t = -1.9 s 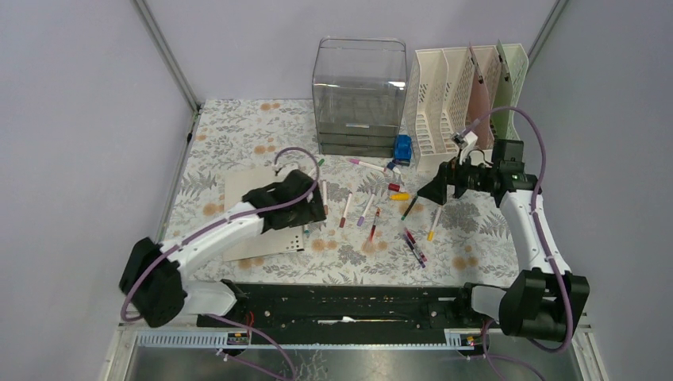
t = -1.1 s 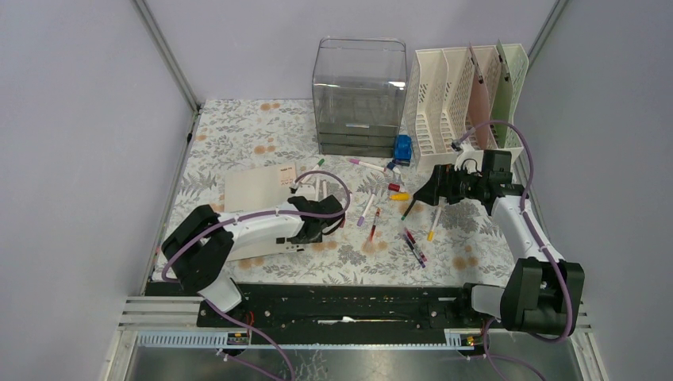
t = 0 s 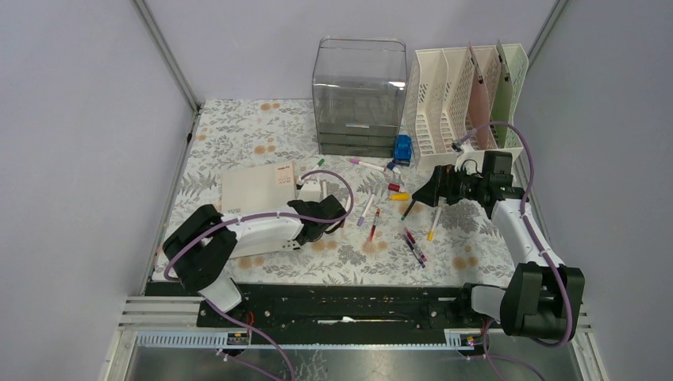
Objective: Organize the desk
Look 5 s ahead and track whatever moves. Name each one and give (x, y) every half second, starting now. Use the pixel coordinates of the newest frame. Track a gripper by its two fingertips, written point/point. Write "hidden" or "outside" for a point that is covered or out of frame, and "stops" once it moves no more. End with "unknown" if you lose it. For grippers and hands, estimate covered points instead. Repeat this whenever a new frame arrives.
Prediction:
beige file folder: (260, 208) (261, 209) (261, 209) (261, 209) (261, 209) (259, 209) (257, 209) (253, 208) (248, 206) (251, 196) (254, 189)
robot's left gripper: (298, 227)/(298, 227) (292, 231)/(305, 231) (249, 216)/(273, 202) (218, 220)/(234, 200) (208, 226)/(225, 206) (211, 228)/(226, 210) (218, 225)/(227, 214) (216, 220)/(223, 211) (214, 214)/(220, 207) (212, 212)/(218, 205) (236, 217)/(240, 210)
robot's right gripper: (412, 195)/(429, 191) (406, 198)/(421, 193) (402, 200)/(416, 194) (342, 216)/(354, 204) (284, 215)/(302, 206) (277, 207)/(297, 202) (273, 208)/(294, 205) (269, 201)/(288, 204) (268, 197)/(285, 206) (264, 188)/(278, 199) (250, 187)/(259, 193)

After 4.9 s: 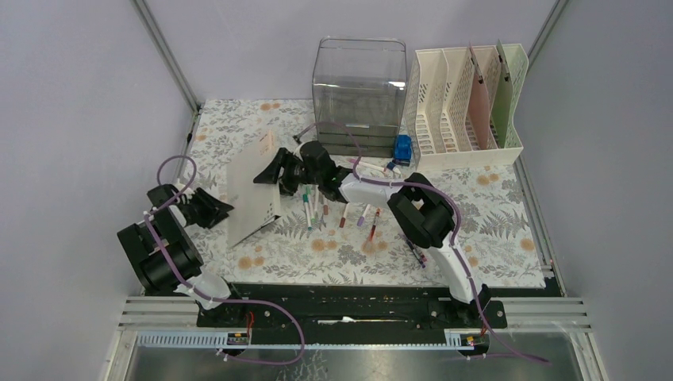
beige file folder: (253, 188) (257, 189) (259, 197) (301, 172) (349, 141) (433, 90) (517, 47) (521, 54) (488, 77) (485, 75) (473, 77)
robot's left gripper: (228, 214)/(233, 207) (235, 218)/(241, 207) (227, 212)/(236, 195) (209, 187)/(221, 167) (226, 165)/(236, 147) (232, 169)/(241, 153) (236, 172)/(245, 156) (237, 173)/(245, 157) stops
robot's right gripper: (254, 181)/(264, 189) (254, 189)/(265, 193) (270, 200)/(274, 201) (296, 180)/(298, 180) (371, 167)/(371, 164) (469, 101)/(470, 100) (523, 62)/(526, 62) (518, 72)/(523, 73) (488, 95)/(493, 94) (482, 95)/(488, 94) (471, 95)/(476, 94)

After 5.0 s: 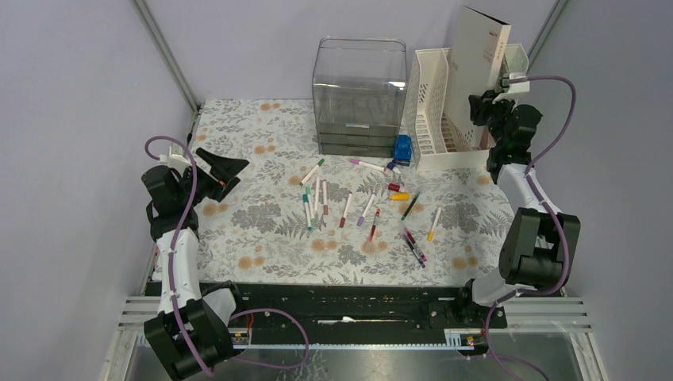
beige file folder: (473, 77) (469, 96) (467, 100) (467, 101) (468, 95) (472, 86) (470, 88) (471, 86) (469, 88) (466, 92) (463, 95)
robot's left gripper: (239, 177)/(247, 161) (239, 178)/(247, 161) (239, 177)/(247, 160) (239, 177)/(247, 160) (240, 177)/(247, 160) (241, 176)/(249, 159) (242, 176)/(249, 160) (244, 176)/(251, 159) (246, 175)/(254, 158) (247, 169)/(254, 153) (279, 160)/(291, 150)
robot's right gripper: (470, 95)/(476, 94) (459, 103)/(477, 101) (469, 61)/(494, 56) (473, 73)/(478, 73) (482, 72)/(488, 72) (482, 69)/(488, 69) (482, 73)/(488, 72) (482, 66)/(488, 66) (467, 79)/(485, 76) (468, 82)/(500, 74) (452, 124)/(478, 112)

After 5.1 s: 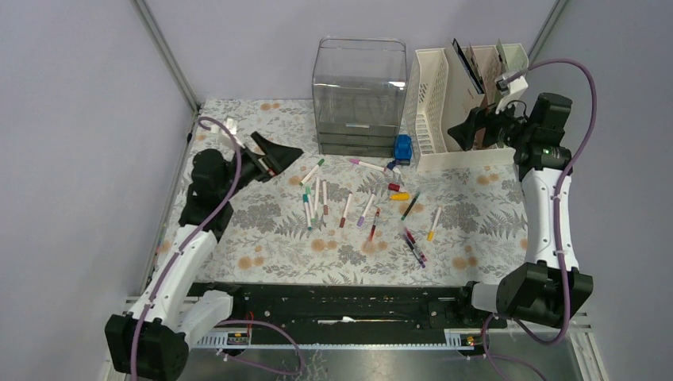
robot's left gripper: (288, 158)/(301, 149) (331, 135)/(345, 124) (352, 140)/(359, 132) (355, 134)/(359, 127) (353, 131)/(356, 124) (353, 123)/(353, 123) (347, 120)/(347, 120) (344, 114)/(344, 114) (344, 110)/(344, 110) (347, 102)/(347, 102) (337, 111)/(344, 96)
robot's right gripper: (448, 130)/(473, 119) (433, 162)/(450, 156) (428, 167)/(443, 164) (424, 169)/(439, 166) (422, 172)/(436, 168) (419, 173)/(433, 169) (414, 162)/(428, 156) (393, 115)/(406, 115) (389, 101)/(402, 103) (377, 99)/(387, 102) (379, 82)/(385, 86)

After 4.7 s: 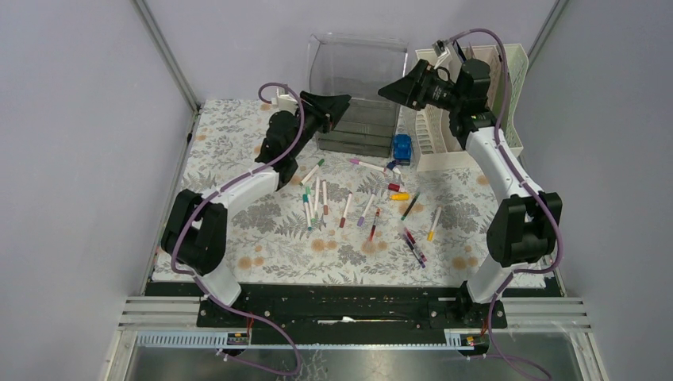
small red bottle: (395, 187) (395, 187) (395, 187) (395, 187) (395, 187) (395, 187) hidden hidden hidden (339, 154) (341, 146)
robot's left gripper: (347, 102)/(349, 95) (319, 123)/(332, 110) (317, 171)/(335, 163) (371, 181)/(394, 190) (376, 181)/(393, 197) (387, 175)/(394, 186) (390, 181)/(394, 193) (396, 187)/(397, 192) (389, 192)/(390, 194) (361, 174)/(362, 175) (330, 141)/(330, 140)

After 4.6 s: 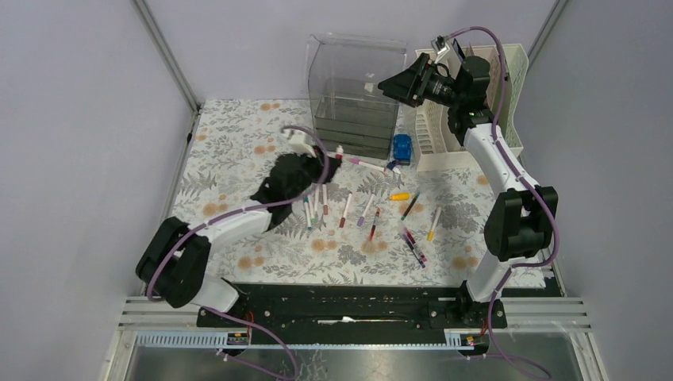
small red bottle: (339, 154) (342, 143) (345, 132) (348, 121) stops
small yellow bottle: (400, 196) (400, 196) (400, 196) (400, 196) (400, 196) (400, 196) (400, 196) hidden hidden (413, 189) (413, 189)
robot's left gripper: (339, 160)/(340, 160) (335, 133)/(336, 133) (345, 106)/(344, 101) (343, 110)/(340, 98) (336, 131)/(336, 120) (353, 173)/(365, 169) (382, 192)/(397, 205) (395, 190)/(403, 207) (398, 193)/(401, 201) (395, 196)/(395, 196) (391, 174)/(398, 176)

